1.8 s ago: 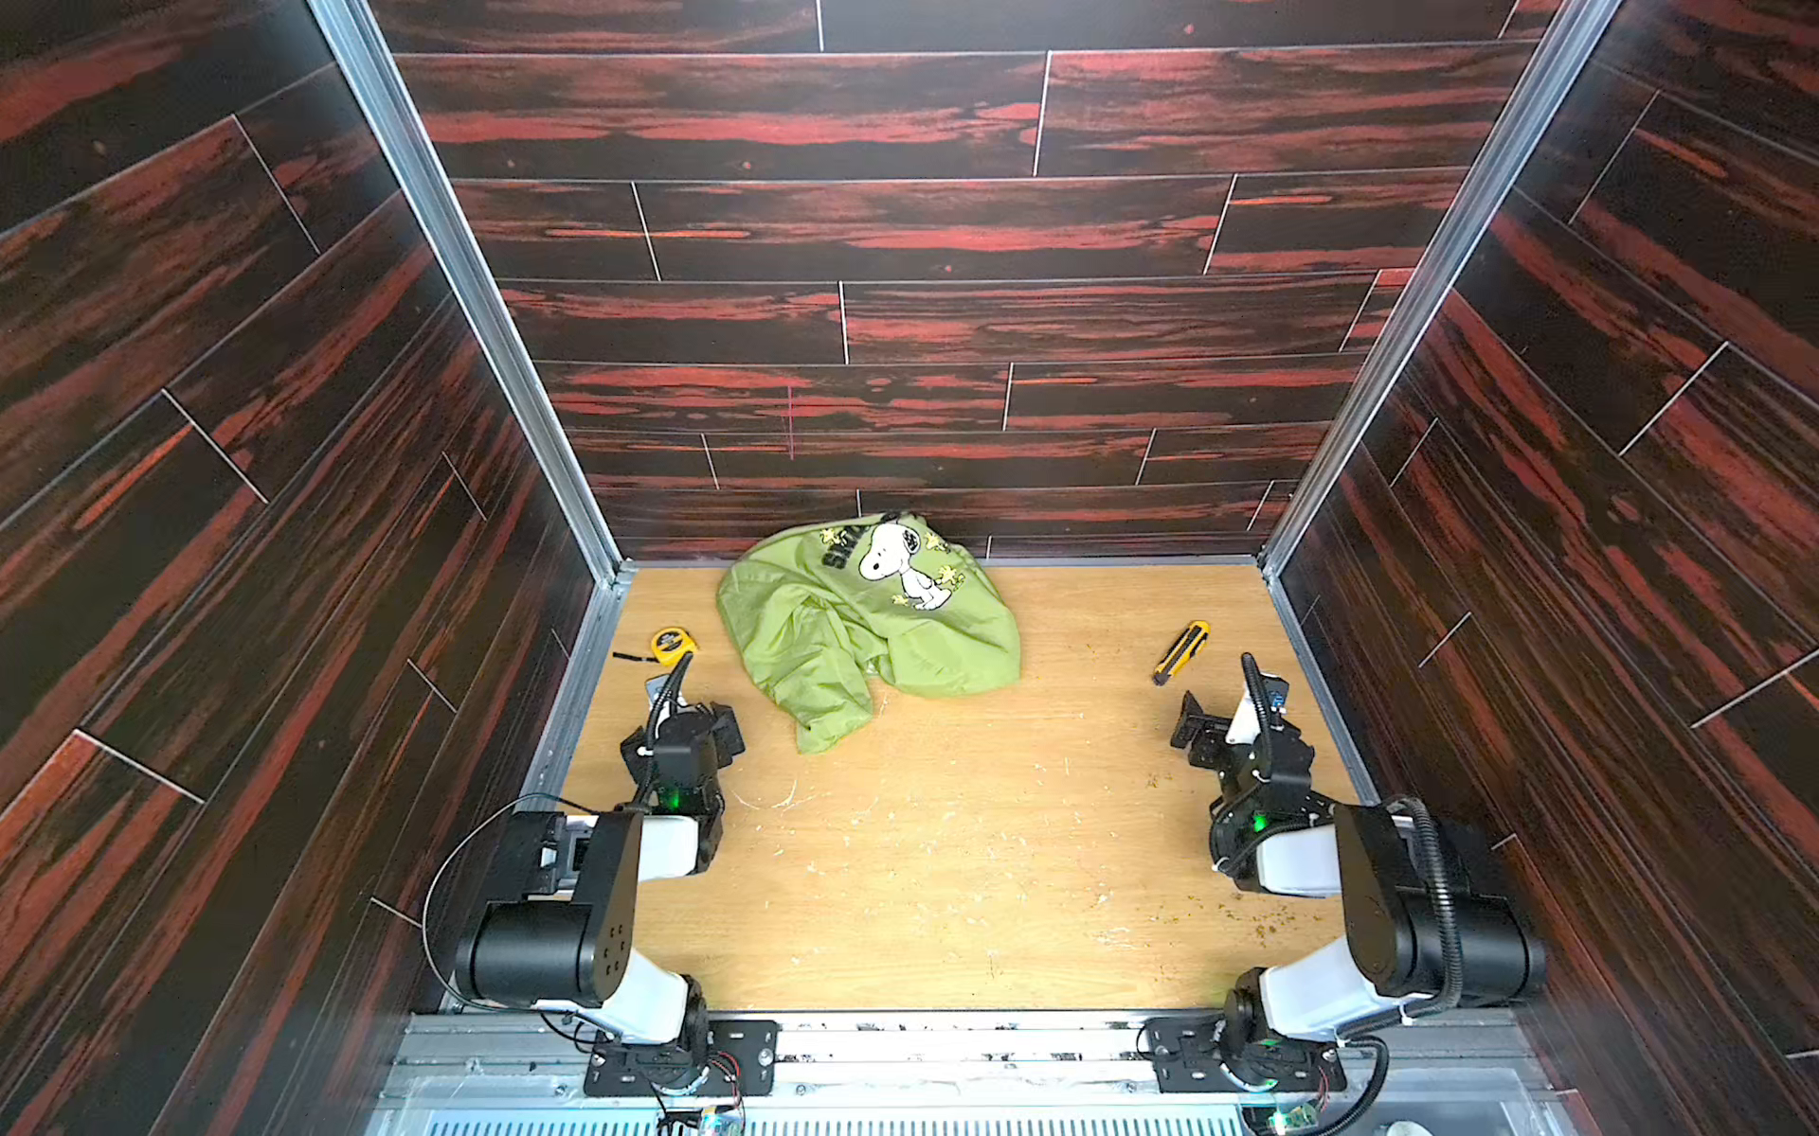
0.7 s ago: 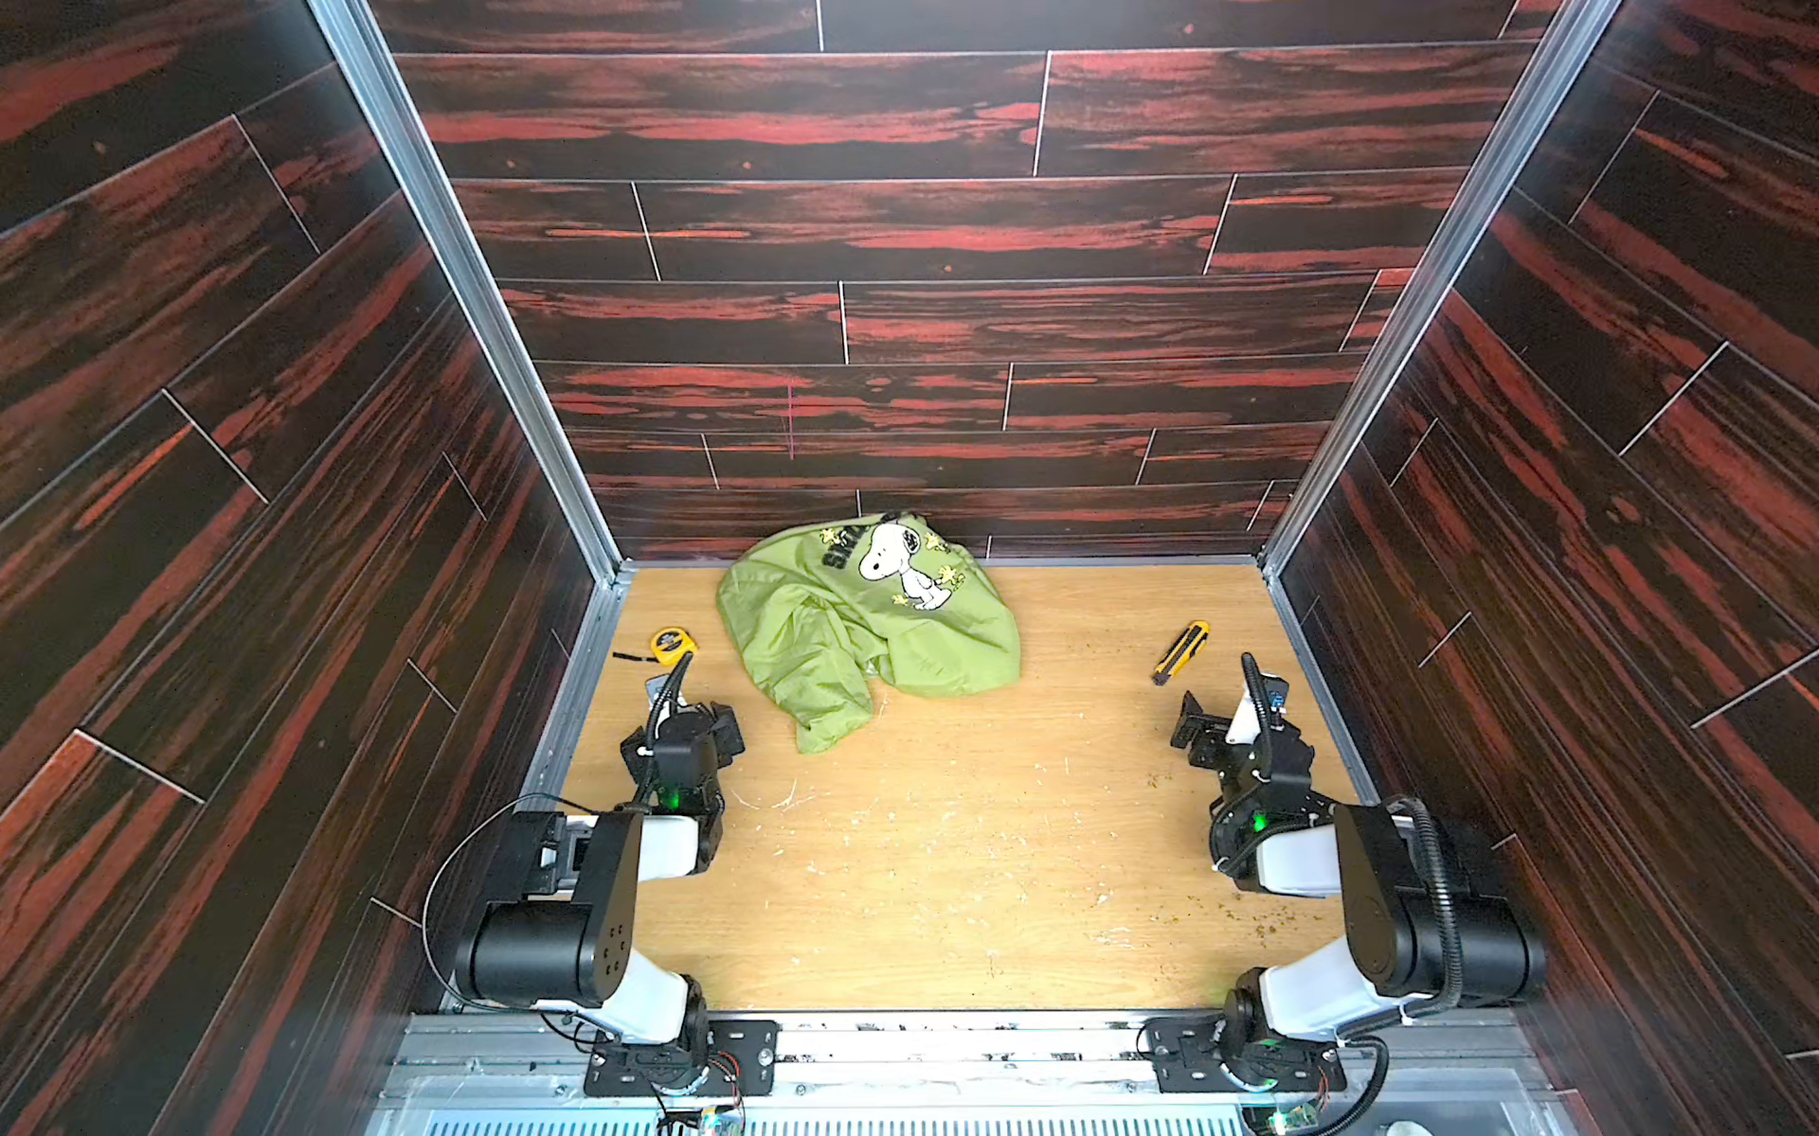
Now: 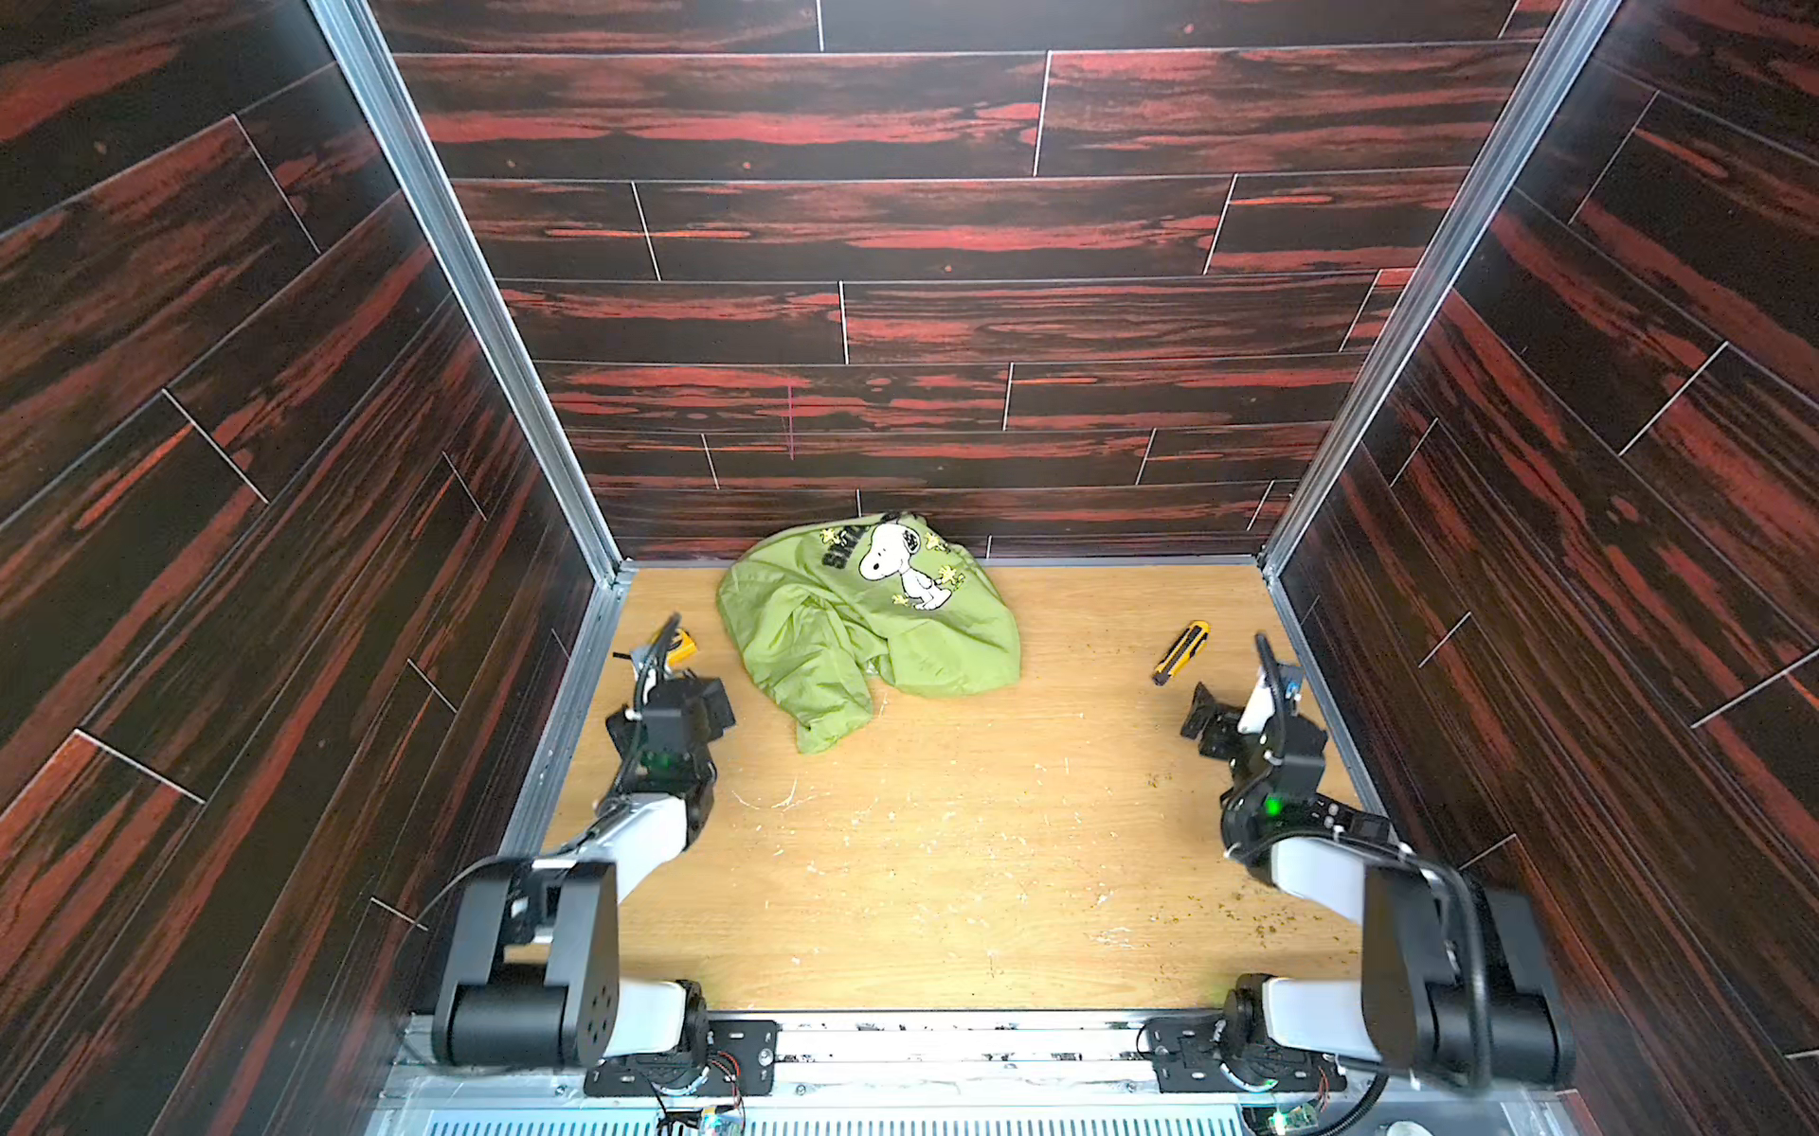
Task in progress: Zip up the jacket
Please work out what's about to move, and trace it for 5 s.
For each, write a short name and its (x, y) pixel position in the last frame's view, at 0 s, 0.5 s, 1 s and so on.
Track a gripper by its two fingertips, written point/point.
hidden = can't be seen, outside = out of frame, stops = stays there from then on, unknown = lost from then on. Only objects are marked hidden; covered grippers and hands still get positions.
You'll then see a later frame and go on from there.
green jacket: (864, 619) (864, 619) (864, 619) (864, 619) (873, 619) (911, 659) (950, 699) (956, 707) (954, 706) (933, 675) (878, 612)
robot's left gripper: (631, 708)/(701, 683) (612, 692)/(684, 654) (672, 698)/(728, 655) (752, 730)/(797, 698) (816, 694)/(817, 693) (992, 675)/(994, 675) (909, 692)/(960, 682) (768, 743)/(809, 704) (817, 715)/(826, 706) (805, 579)/(806, 579) (798, 420)/(798, 419)
robot's right gripper: (1200, 685)/(1270, 701) (1223, 642)/(1294, 670) (1199, 668)/(1248, 705) (1118, 665)/(1170, 691) (1089, 662)/(1127, 678) (1063, 664)/(1112, 683) (1084, 666)/(1138, 686) (978, 751)/(1032, 752) (962, 736)/(985, 734) (962, 669)/(962, 669) (1026, 540)/(1027, 540)

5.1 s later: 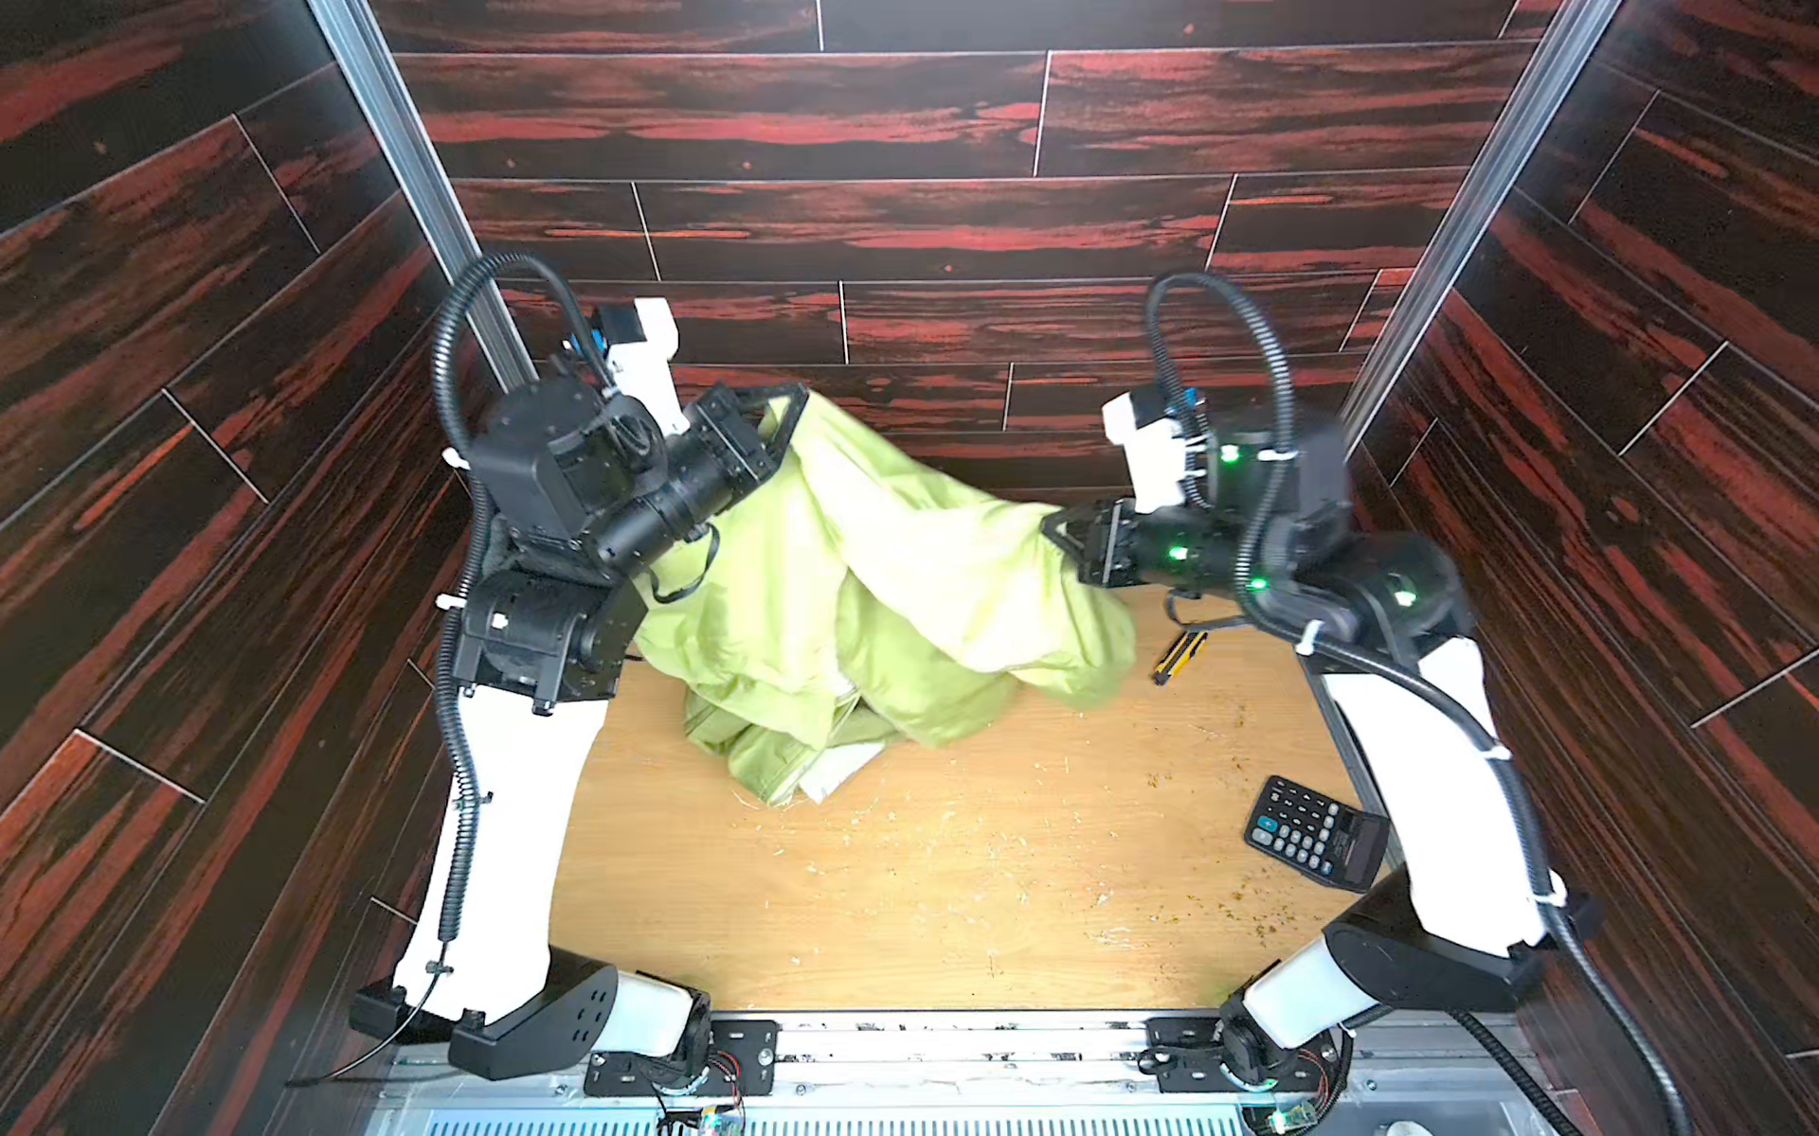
green jacket: (867, 599) (928, 673) (946, 700) (949, 710) (949, 710) (947, 710) (936, 709) (905, 704) (897, 707) (909, 714) (912, 716)
robot's left gripper: (804, 393)/(804, 392) (859, 461)/(860, 461) (834, 560)/(869, 536) (854, 740)/(903, 723) (897, 746)/(956, 738) (896, 740)/(897, 740) (803, 666)/(805, 666) (735, 626)/(736, 625) (724, 610)/(725, 610) (708, 632)/(749, 616) (862, 682)/(897, 652)
robot's right gripper: (1046, 524)/(1047, 524) (1101, 538)/(1101, 538) (1106, 555)/(1139, 578) (1104, 692)/(1143, 715) (1093, 774)/(1134, 795) (1124, 806)/(1169, 828) (1129, 814)/(1143, 823) (1126, 749)/(1126, 749) (1173, 685)/(1173, 686) (1170, 772)/(1170, 772) (1158, 762)/(1159, 762)

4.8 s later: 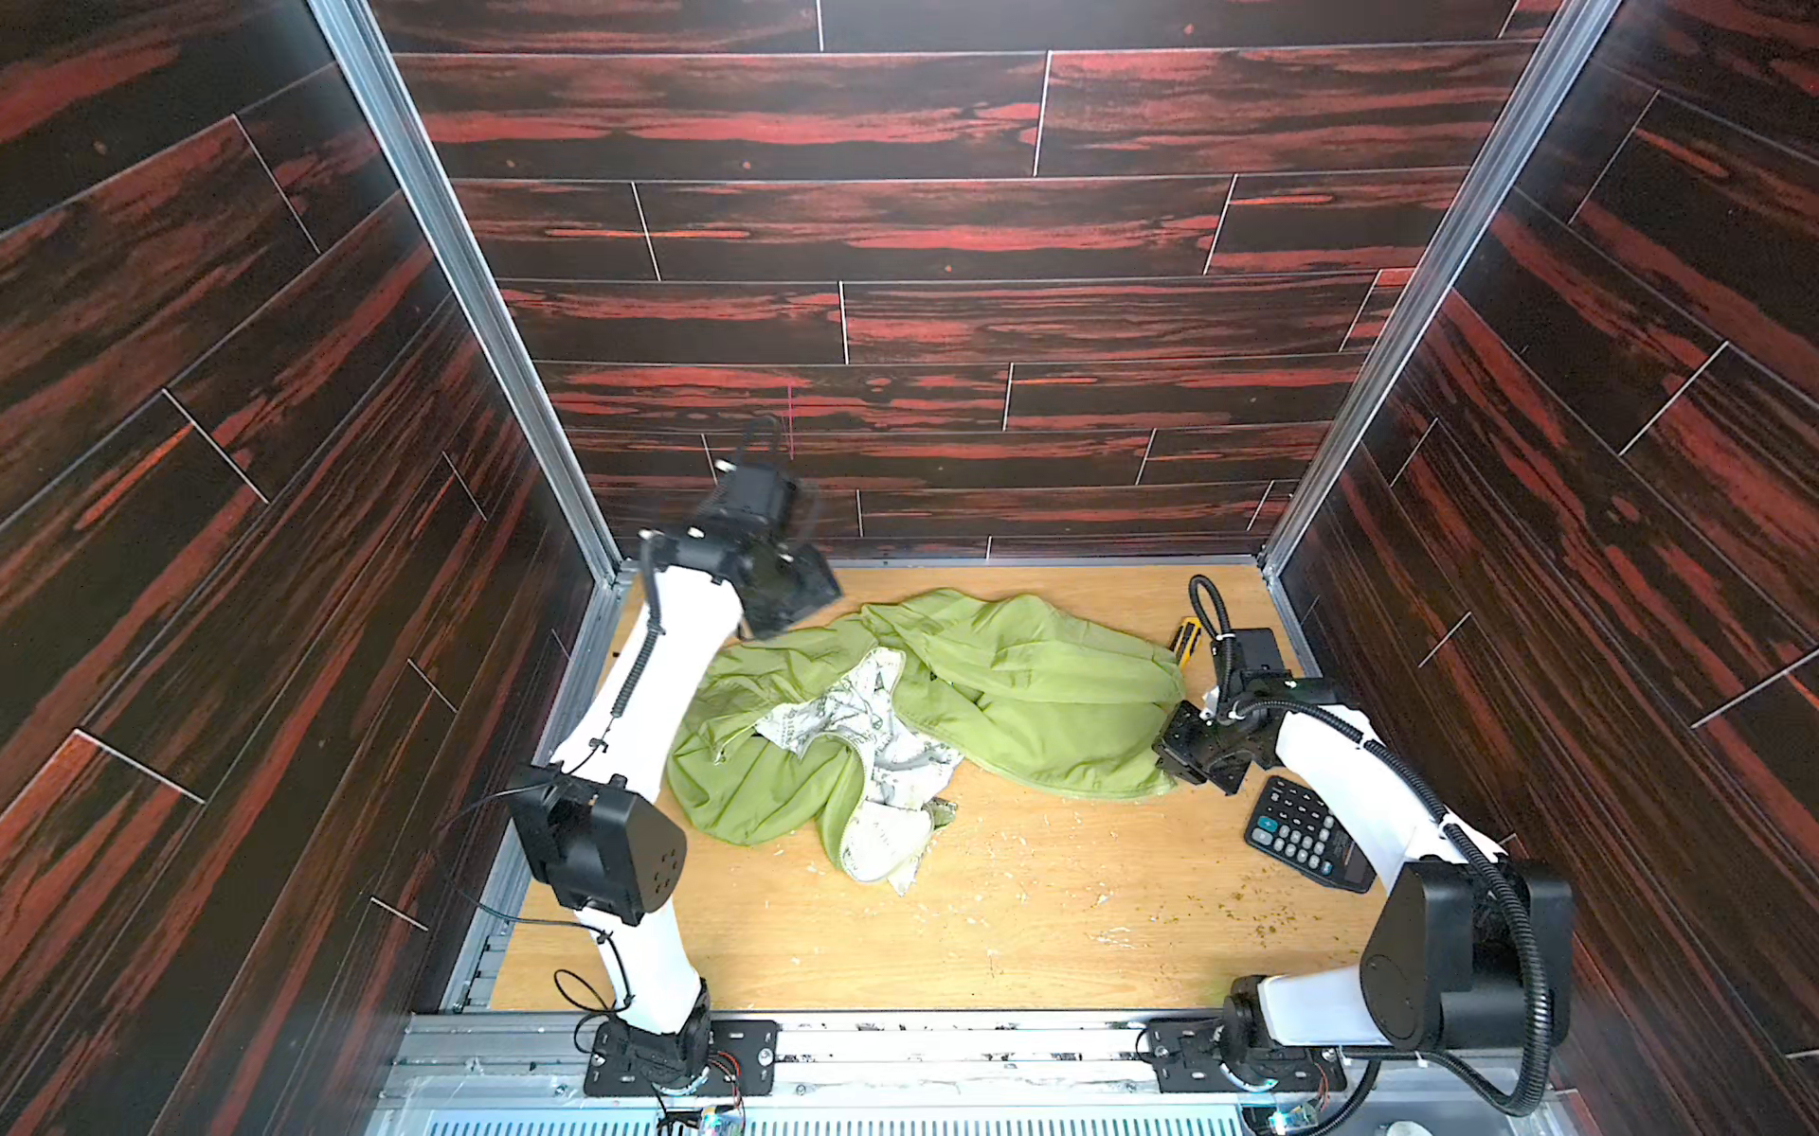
robot's left gripper: (794, 619)/(836, 595) (872, 671)/(898, 635) (881, 683)/(903, 647) (883, 654)/(886, 648) (842, 578)/(842, 577) (857, 527)/(858, 526) (845, 543)/(845, 542) (799, 577)/(815, 545) (736, 593)/(762, 555) (764, 785)/(777, 745) (796, 758)/(798, 722)
robot's right gripper: (1161, 764)/(1161, 765) (1157, 761)/(1158, 761) (1157, 762)/(1157, 763) (1157, 767)/(1157, 767) (1160, 759)/(1161, 760) (1143, 786)/(1143, 786) (1100, 798)/(1100, 798) (1071, 809)/(1093, 825) (1069, 780)/(1103, 798) (1018, 785)/(1054, 794) (1005, 790)/(1040, 797)

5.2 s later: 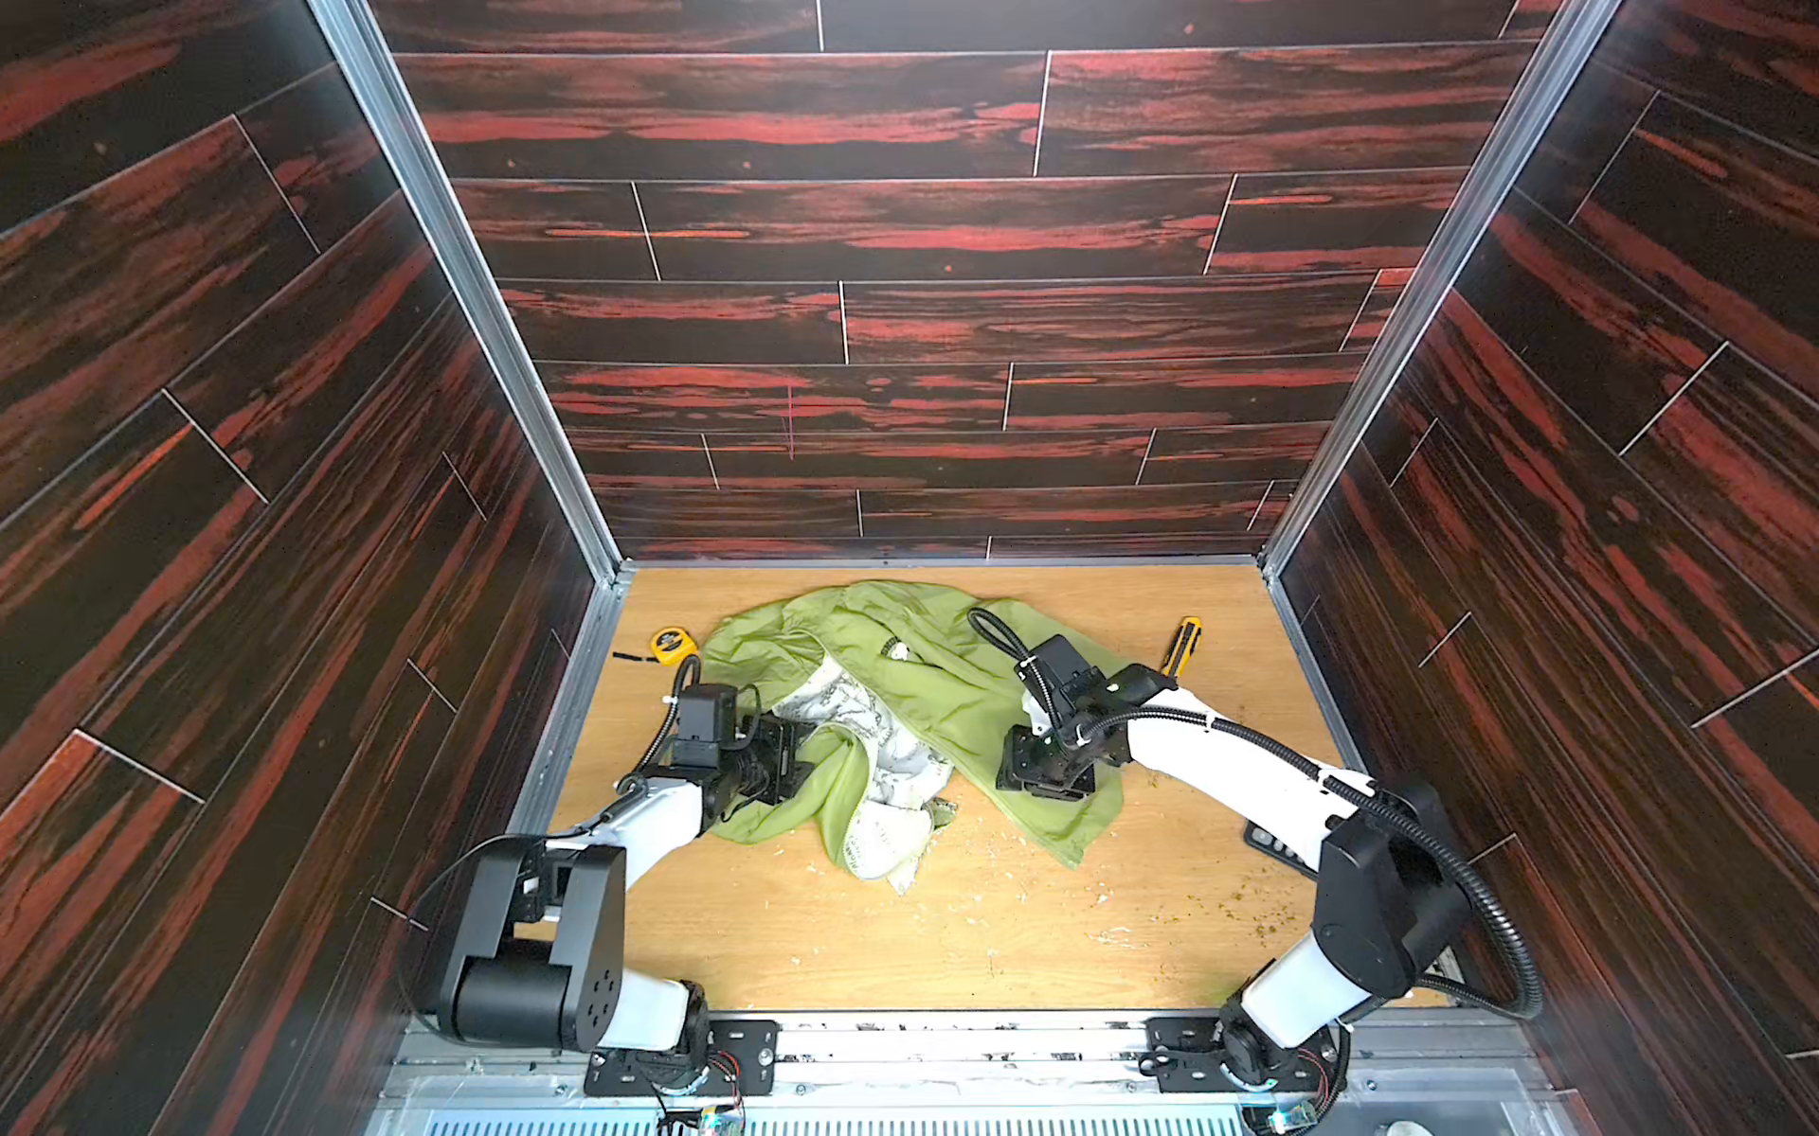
green jacket: (904, 719) (904, 719) (890, 729) (881, 736) stops
robot's left gripper: (810, 763)/(813, 728) (798, 704)/(798, 703) (712, 678)/(712, 676) (691, 695)/(692, 693) (701, 698)/(702, 696) (703, 701)/(703, 699) (681, 656)/(682, 654) (672, 656)/(673, 655) (687, 672)/(688, 671) (697, 649)/(698, 648) (702, 665)/(703, 664)
robot's right gripper: (998, 785)/(1031, 792) (944, 796)/(971, 799) (932, 809)/(958, 811) (917, 814)/(943, 817) (898, 838)/(925, 842) (885, 844)/(902, 852) (919, 803)/(920, 803) (1028, 798)/(1030, 799) (1005, 822)/(1007, 823) (1002, 762)/(1029, 770) (989, 824)/(1016, 839)

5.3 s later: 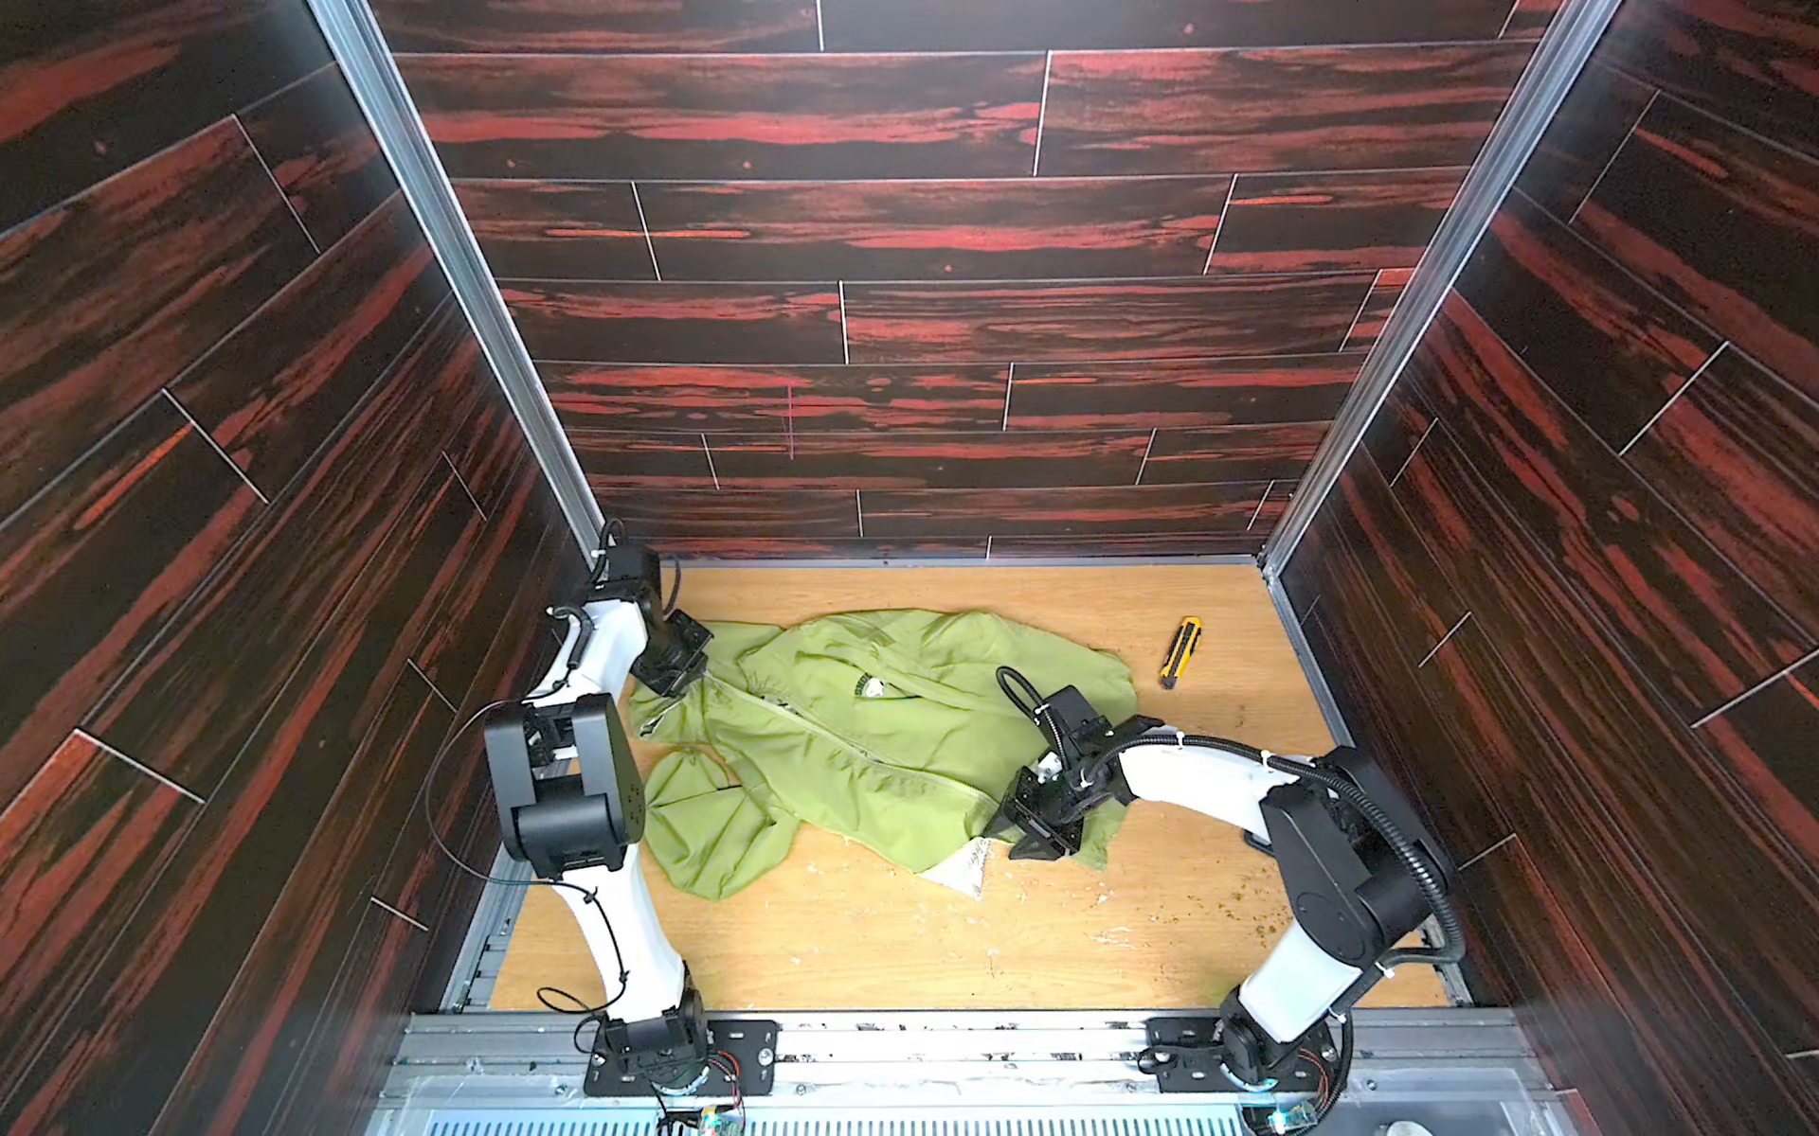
green jacket: (875, 747) (875, 747) (875, 747) (880, 744) (884, 742) (884, 748) (884, 753) (884, 753) (884, 753) (913, 759) (931, 755)
robot's left gripper: (703, 671)/(704, 670) (703, 671)/(704, 669) (704, 670)/(705, 669) (701, 650)/(702, 649) (710, 637)/(711, 636) (710, 673)/(711, 672) (669, 672)/(699, 638) (699, 782)/(737, 743) (733, 796)/(753, 776) (776, 744)/(790, 734) (841, 666)/(856, 655)
robot's right gripper: (985, 835)/(1009, 855) (975, 817)/(990, 831) (989, 827)/(989, 828) (1031, 804)/(1031, 804) (1071, 885)/(1071, 885) (1057, 926)/(1058, 926) (1035, 818)/(1076, 831) (1076, 753)/(1114, 772) (1081, 773)/(1097, 782) (1083, 818)/(1084, 819) (1065, 855)/(1067, 856)

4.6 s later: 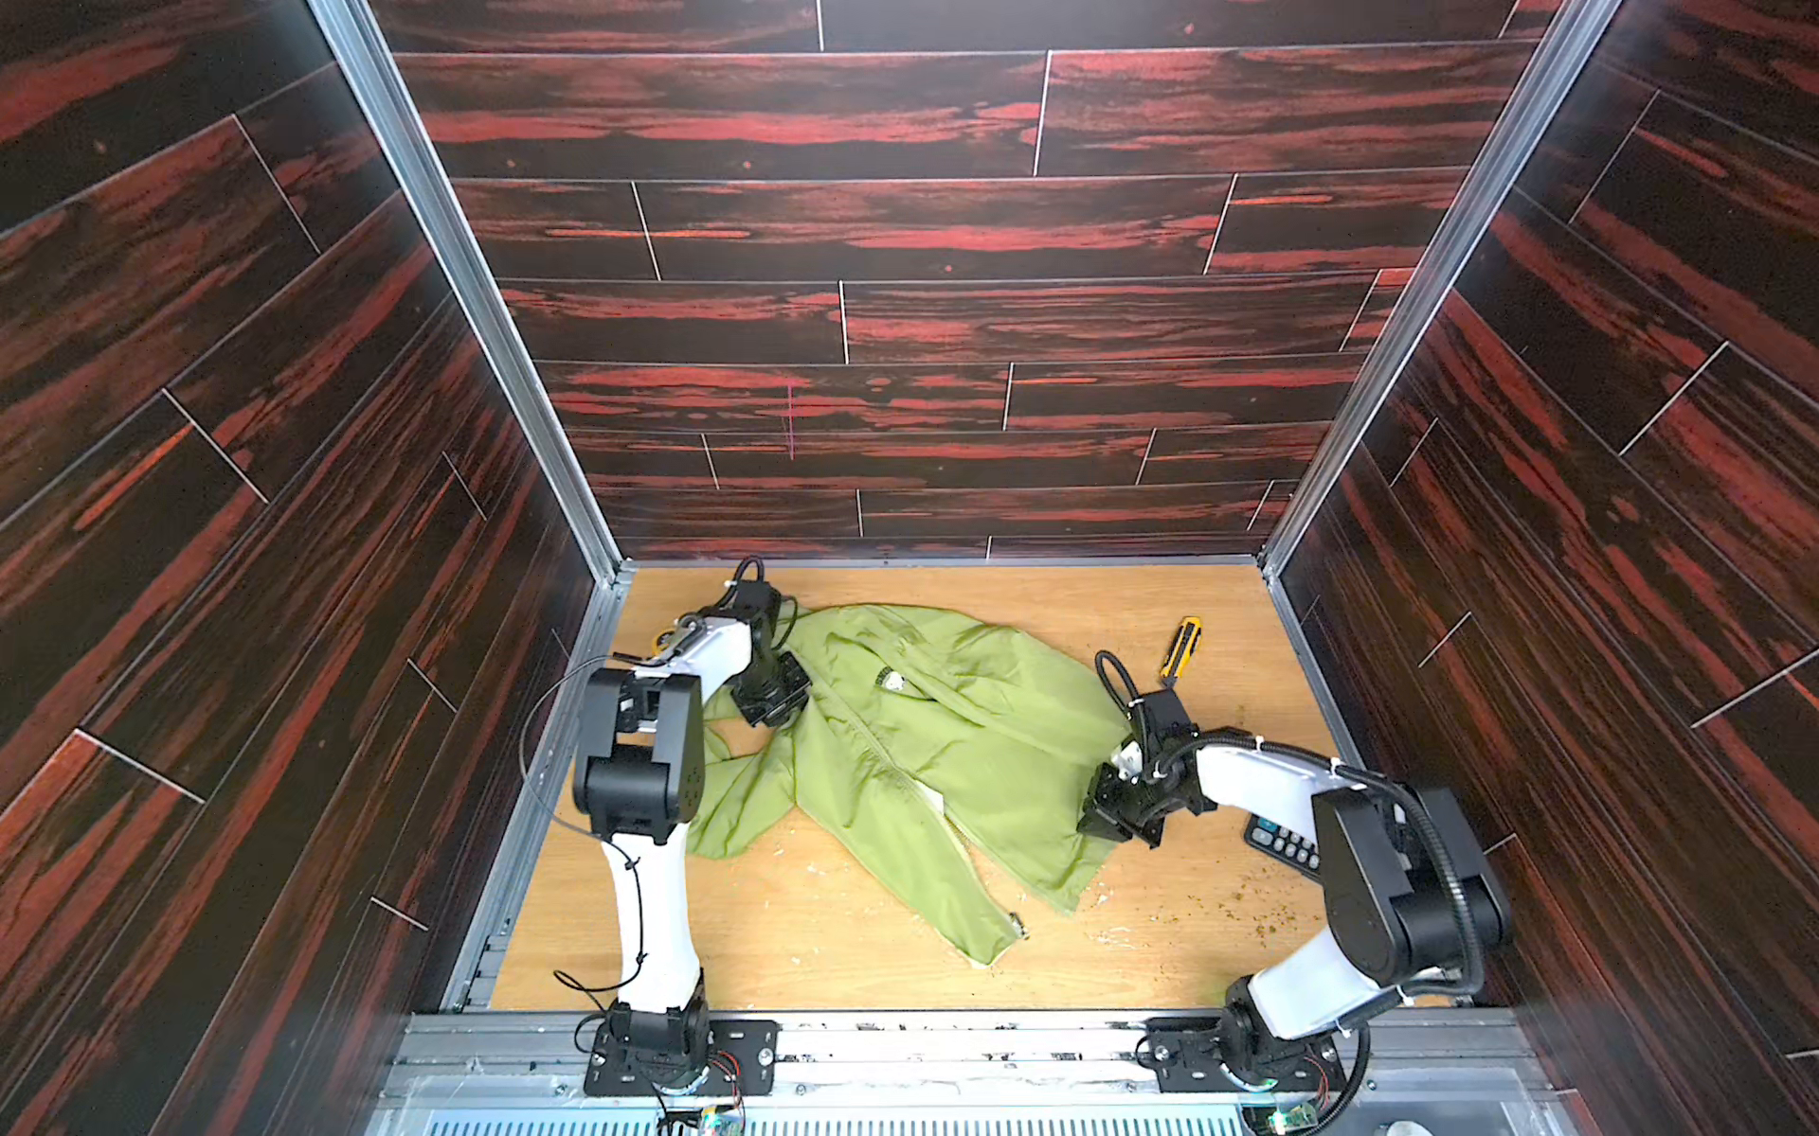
green jacket: (924, 761) (934, 753) (944, 745) (949, 741) (949, 741) (949, 740) (955, 731) stops
robot's left gripper: (792, 720)/(806, 711) (854, 657)/(871, 645) (807, 680)/(845, 656) (787, 820)/(826, 786) (804, 900)/(833, 857) (820, 915)/(847, 872) (827, 882)/(852, 837) (872, 833)/(902, 788) (954, 798)/(972, 749) (964, 820)/(990, 777) (956, 809)/(980, 777)
robot's right gripper: (1080, 832)/(1081, 832) (1060, 861)/(1063, 863) (1051, 809)/(1078, 825) (985, 833)/(1019, 843) (941, 850)/(975, 860) (930, 867)/(945, 870) (920, 743)/(922, 744) (985, 715)/(987, 716) (979, 717)/(981, 718) (975, 718)/(976, 719) (969, 734)/(970, 734)

